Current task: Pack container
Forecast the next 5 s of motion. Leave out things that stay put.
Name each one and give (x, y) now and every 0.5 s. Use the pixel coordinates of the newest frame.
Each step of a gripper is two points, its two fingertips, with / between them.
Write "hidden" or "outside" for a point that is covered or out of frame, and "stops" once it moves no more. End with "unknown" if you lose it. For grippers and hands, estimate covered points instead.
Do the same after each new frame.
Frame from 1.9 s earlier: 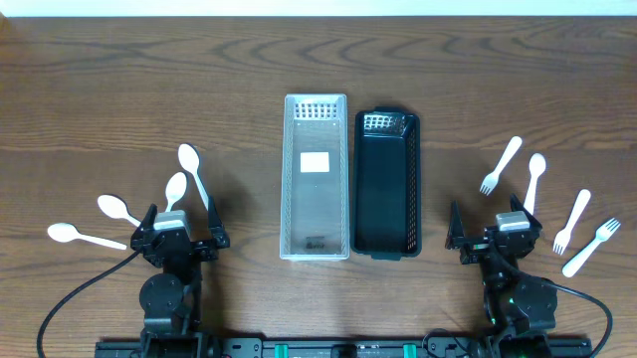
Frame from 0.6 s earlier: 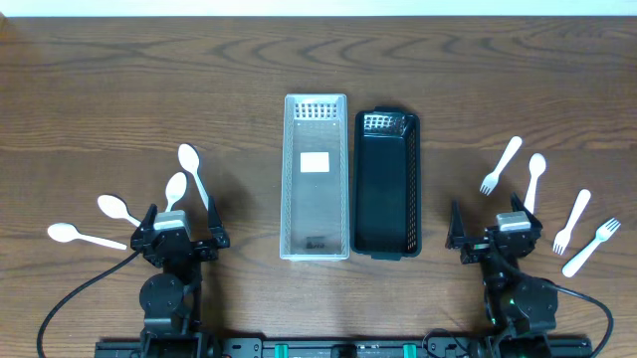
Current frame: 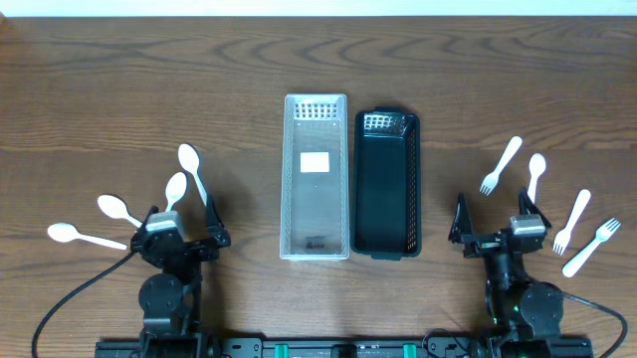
robot's left gripper: (157, 203)/(210, 196) (130, 159)/(190, 147) (151, 152)/(206, 142) (158, 175)/(204, 162) (141, 183)/(187, 188) (146, 184)/(189, 193) (150, 198)/(191, 207) (151, 200)/(193, 209) (165, 202)/(178, 205) (171, 204)/(173, 204) (171, 202)/(172, 203)
robot's right gripper: (461, 194)/(518, 190) (481, 186)/(538, 191) (488, 160)/(546, 167) (481, 175)/(537, 182) (485, 172)/(542, 180) (486, 172)/(542, 180) (486, 172)/(542, 180) (484, 182)/(541, 190) stops

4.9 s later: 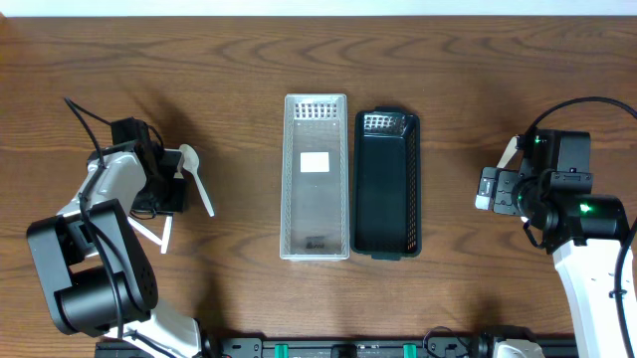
white plastic spoon: (170, 210) (185, 167) (270, 171) (311, 186) (316, 195) stops
robot's left gripper: (171, 204)/(172, 204) (192, 157)/(193, 157) (297, 159)/(299, 159) (307, 176)/(315, 177) (282, 129)/(331, 140) (151, 159)/(200, 143) (138, 168)/(187, 151) stops
robot's right gripper: (484, 182)/(541, 190) (485, 179)/(541, 187) (485, 177)/(541, 184) (485, 177)/(541, 184) (473, 169)/(527, 176) (450, 164)/(474, 165) (431, 160)/(447, 159) (413, 154)/(434, 153) (431, 156)/(476, 162) (492, 145)/(534, 172) (481, 156)/(517, 183)

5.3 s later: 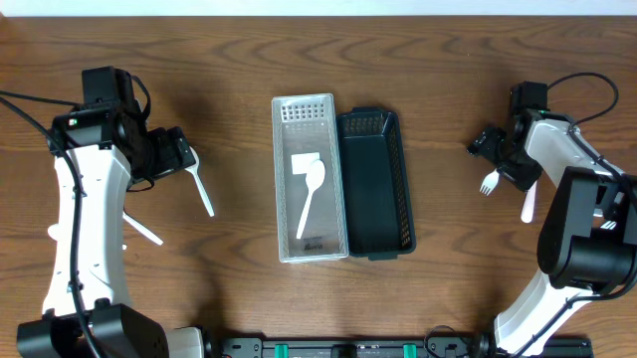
white plastic fork: (501, 166) (499, 165) (494, 157) (432, 141) (379, 163) (360, 187) stops
robot's right gripper: (480, 155)/(513, 180) (493, 168)/(497, 171) (493, 169)/(495, 170) (422, 126)/(425, 126) (368, 176)/(397, 171) (459, 106)/(497, 114) (555, 141)/(601, 168) (524, 164)/(569, 183) (518, 163)/(562, 178) (523, 165)/(552, 175) (531, 167)/(544, 172)

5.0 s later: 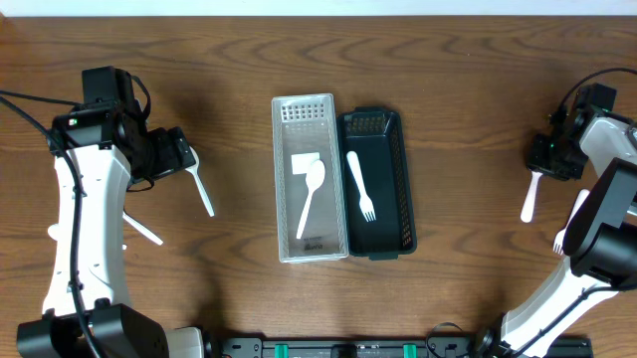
white plastic spoon: (533, 187) (519, 162) (406, 157) (388, 186) stops
white plastic fork: (571, 222) (571, 222) (571, 222) (571, 222) (571, 222) (571, 222) (572, 222) (572, 222) (565, 216) (554, 188) (479, 142)
robot's right gripper: (531, 167)/(544, 172) (516, 133)/(530, 137) (396, 131)/(410, 131) (370, 152)/(402, 151) (515, 124)/(557, 149) (562, 192)/(600, 225) (555, 204)/(587, 235) (560, 210)/(580, 228) (562, 213)/(572, 221) (548, 199)/(551, 202) (481, 117)/(485, 118)

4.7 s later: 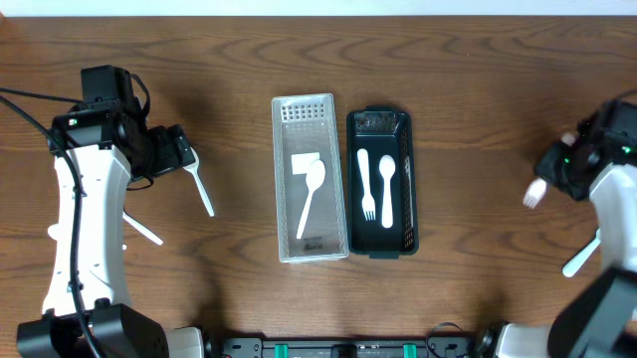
white plastic fork: (549, 171) (432, 122) (375, 187) stops
pale mint plastic fork: (592, 247) (592, 247) (592, 247) (592, 247) (592, 247) (592, 247) (589, 241) (585, 236) (565, 222) (479, 171) (399, 139)
robot's right gripper: (545, 167)/(549, 169) (423, 123)/(427, 123) (365, 165)/(382, 163) (529, 115)/(562, 135) (624, 199)/outside (587, 214)/(614, 246) (580, 219)/(600, 242) (587, 228)/(591, 232) (582, 225)/(584, 228) (516, 124)/(519, 125) (388, 135)/(390, 135)

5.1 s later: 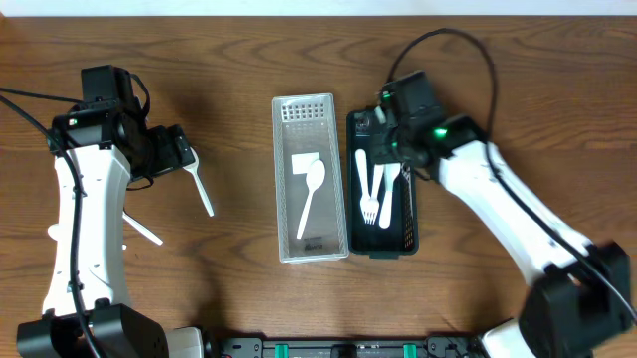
pale mint plastic fork: (387, 147) (384, 168) (384, 168) (384, 168) (384, 168) (380, 169) stops
robot's left gripper: (134, 167)/(185, 152) (134, 167)/(185, 152) (134, 168)/(185, 153) (134, 168)/(185, 153) (134, 168)/(185, 153) (134, 169)/(185, 154) (135, 170)/(185, 154) (126, 154)/(178, 137) (160, 172)/(203, 155) (173, 181)/(214, 170) (176, 182)/(212, 173)
robot's right gripper: (379, 144)/(383, 143) (386, 132)/(404, 132) (458, 132)/(458, 132) (437, 163)/(437, 163) (435, 179)/(435, 179) (413, 185)/(413, 185) (414, 183)/(416, 183) (428, 154)/(477, 156) (432, 148)/(482, 149) (440, 147)/(490, 149) (440, 147)/(490, 149)

